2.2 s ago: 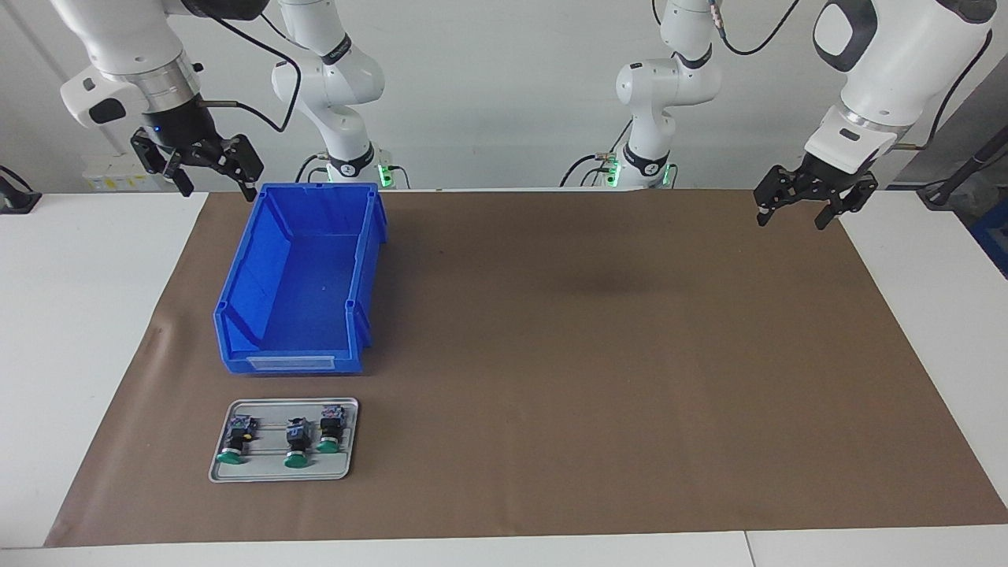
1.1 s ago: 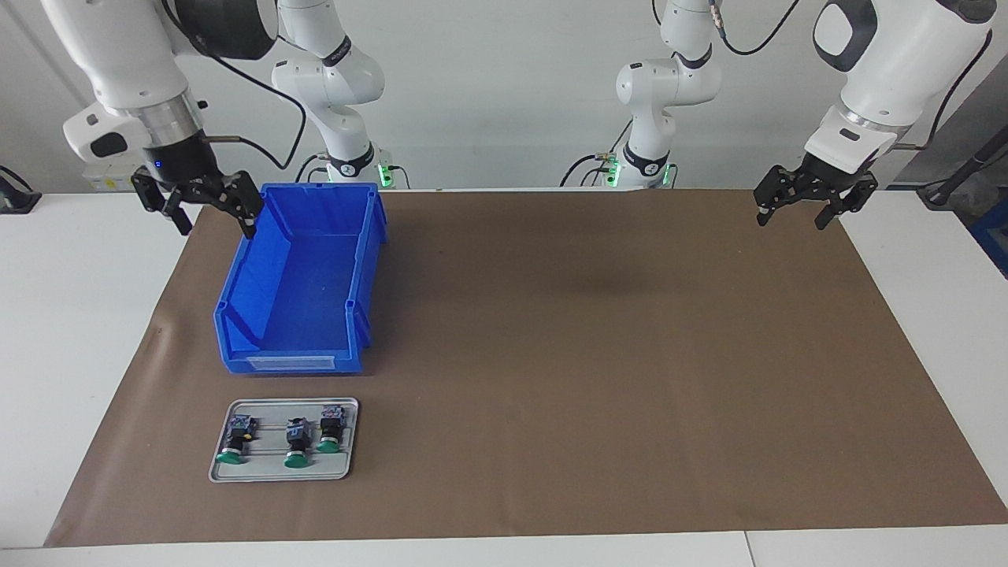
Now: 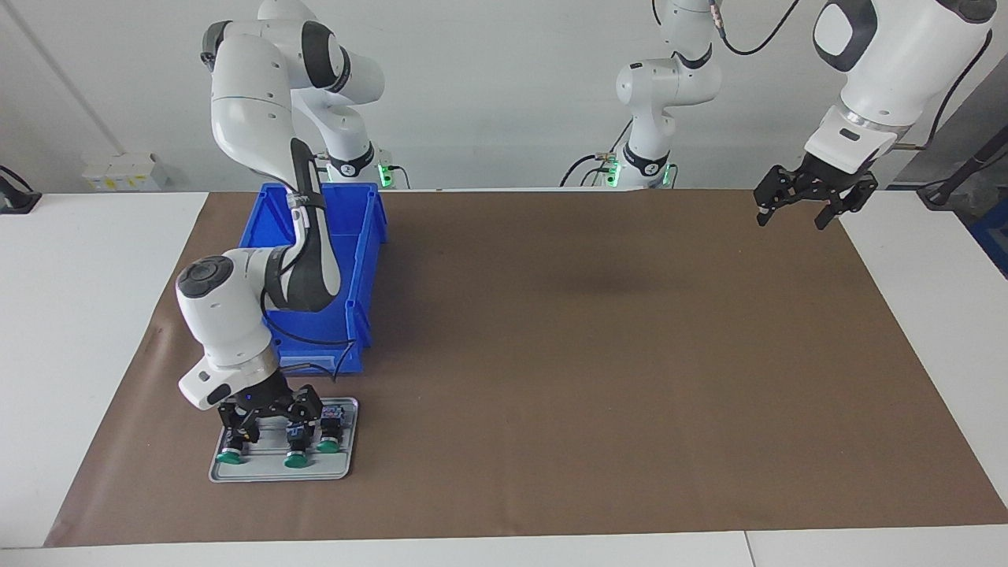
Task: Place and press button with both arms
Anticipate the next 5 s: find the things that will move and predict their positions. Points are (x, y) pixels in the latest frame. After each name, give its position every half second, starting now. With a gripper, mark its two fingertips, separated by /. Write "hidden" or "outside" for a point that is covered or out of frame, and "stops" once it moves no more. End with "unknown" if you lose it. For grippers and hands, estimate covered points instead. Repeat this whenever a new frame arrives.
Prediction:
green-capped push button: (298, 443) (295, 443) (287, 441) (271, 435) (305, 413) (446, 354) (544, 317) (558, 321) (572, 326) (584, 329) (584, 329)
robot's left gripper: (765, 221)/(820, 223) (765, 221)/(820, 223) (765, 221)/(820, 223) (765, 221)/(820, 223) (765, 221)/(820, 223) (765, 221)/(820, 223) (765, 221)/(820, 223) (765, 221)/(820, 223) (765, 221)/(820, 223) (761, 221)/(816, 224) (734, 228)/(792, 240)
robot's right gripper: (257, 439)/(308, 433) (259, 442)/(308, 435) (276, 441)/(301, 438) (271, 434)/(290, 434) (314, 397)/(325, 409) (466, 344)/(470, 359) (558, 318)/(559, 329) (588, 322)/(589, 333) (592, 325)/(593, 336) (590, 320)/(595, 340) (526, 306)/(547, 334)

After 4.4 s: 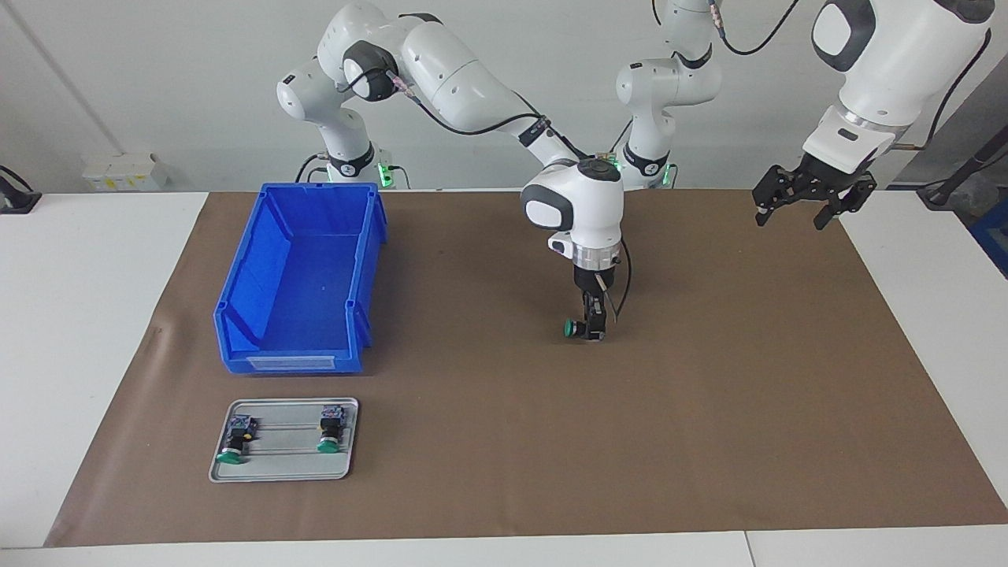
green-capped push button: (584, 329) (584, 329) (584, 329) (584, 329) (584, 329) (584, 329) (584, 329) (583, 330) (588, 332) (601, 336) (617, 340)
robot's left gripper: (764, 221)/(819, 223) (738, 227)/(797, 237) (693, 243)/(746, 268) (648, 245)/(678, 281) (589, 265)/(604, 301) (571, 301)/(582, 335) (564, 309)/(573, 342) (571, 322)/(576, 338) (573, 329)/(580, 344) (589, 334)/(598, 350) (611, 342)/(621, 358)
robot's right gripper: (590, 322)/(594, 339) (543, 308)/(562, 335) (399, 310)/(432, 338) (230, 263)/(276, 284) (169, 188)/(224, 201) (194, 178)/(250, 189) (202, 189)/(257, 199) (206, 190)/(262, 200) (211, 191)/(267, 200) stops

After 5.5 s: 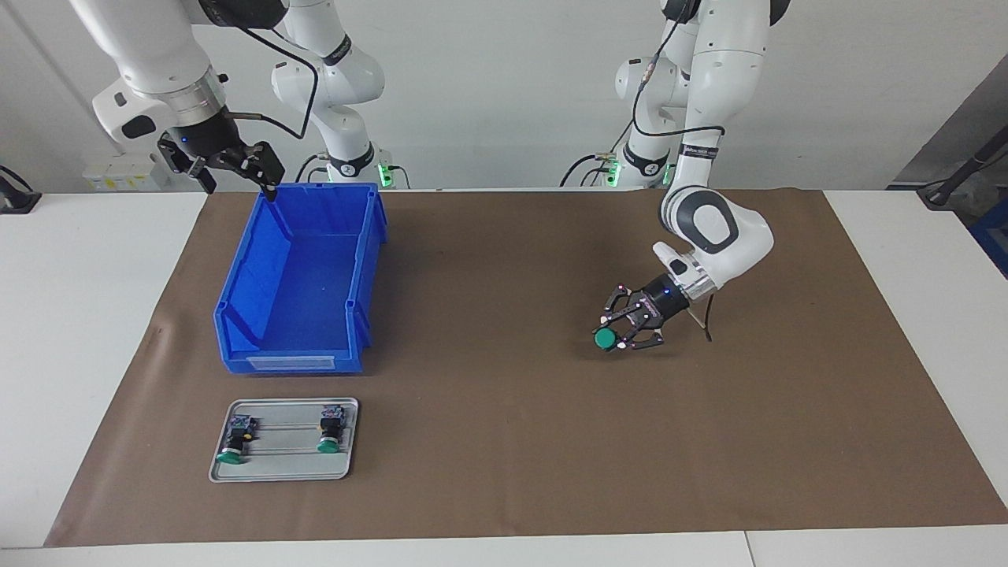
green-capped push button: (610, 339) (601, 320) (596, 303) (598, 305) stops
robot's left gripper: (598, 334)/(608, 349) (591, 311)/(600, 326) (587, 294)/(596, 307) (590, 293)/(599, 307) (595, 290)/(613, 313) (610, 290)/(627, 313) (642, 288)/(659, 313) (675, 284)/(690, 311) (700, 280)/(712, 296) (696, 283)/(696, 283) (666, 271)/(667, 271)

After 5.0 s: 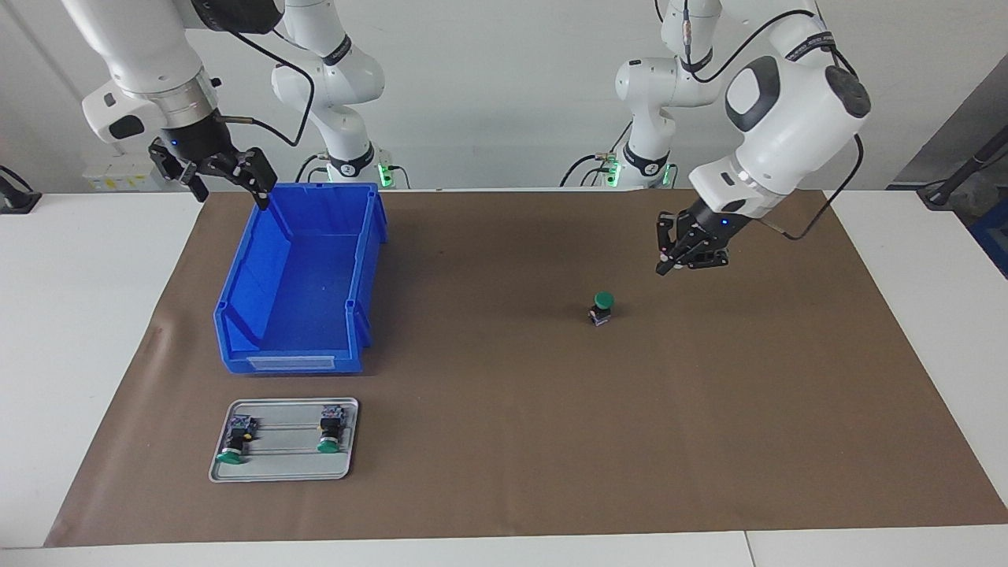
robot's left gripper: (661, 270)/(662, 270) (631, 277)/(632, 277) (615, 293)/(616, 293) (607, 303)/(608, 303) (619, 294)/(620, 294) (680, 277)/(716, 282) (751, 220)/(807, 222) (757, 213)/(812, 216) stops

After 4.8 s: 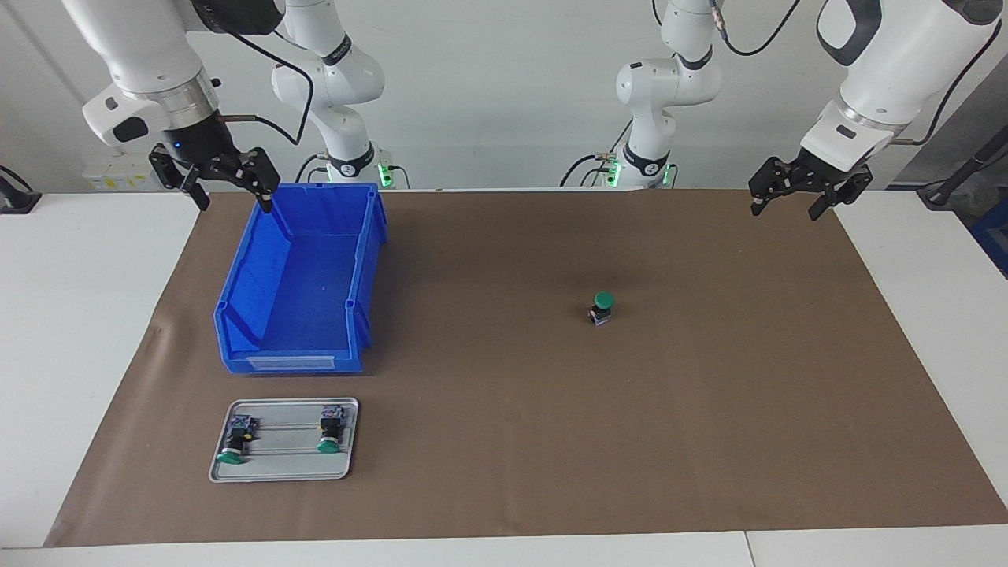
green-capped push button: (602, 309) (602, 309) (602, 309) (602, 309) (602, 309) (601, 309) (600, 310) (577, 310) (475, 291) (350, 283) (302, 296)
robot's right gripper: (207, 206)/(266, 208) (257, 208)/(314, 214) (462, 266)/(507, 280) (559, 288)/(594, 309) (589, 298)/(623, 318) (586, 298)/(618, 318) (593, 306)/(611, 318) (582, 314)/(595, 322) (468, 289)/(485, 296) (339, 286)/(356, 290) (298, 299)/(314, 301)

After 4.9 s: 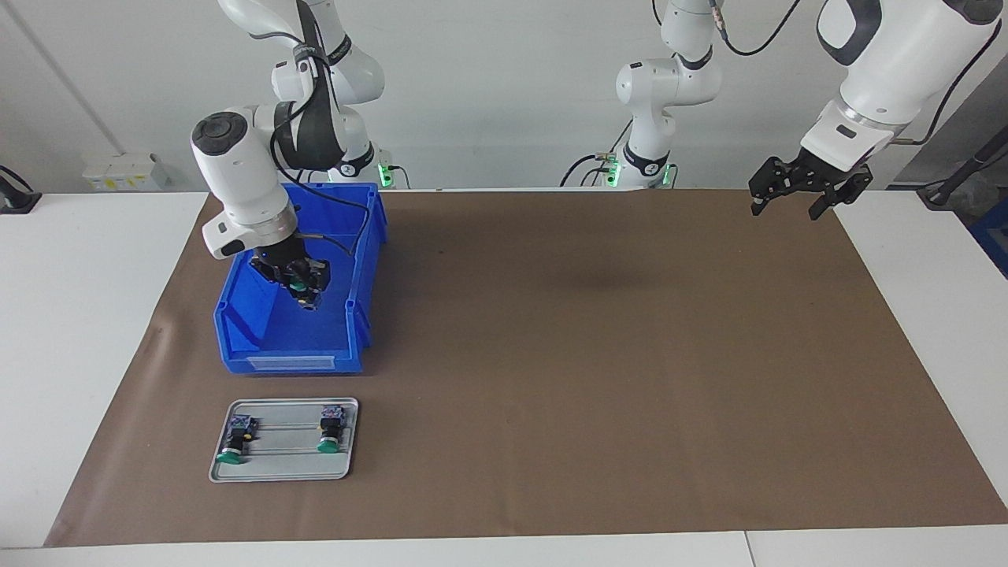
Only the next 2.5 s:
green-capped push button: (302, 293) (301, 310) stops
robot's right gripper: (298, 295)/(314, 298) (295, 313)/(310, 315) (290, 315)/(318, 319) (254, 294)/(302, 299) (194, 200)/(250, 207) (188, 208)/(244, 218)

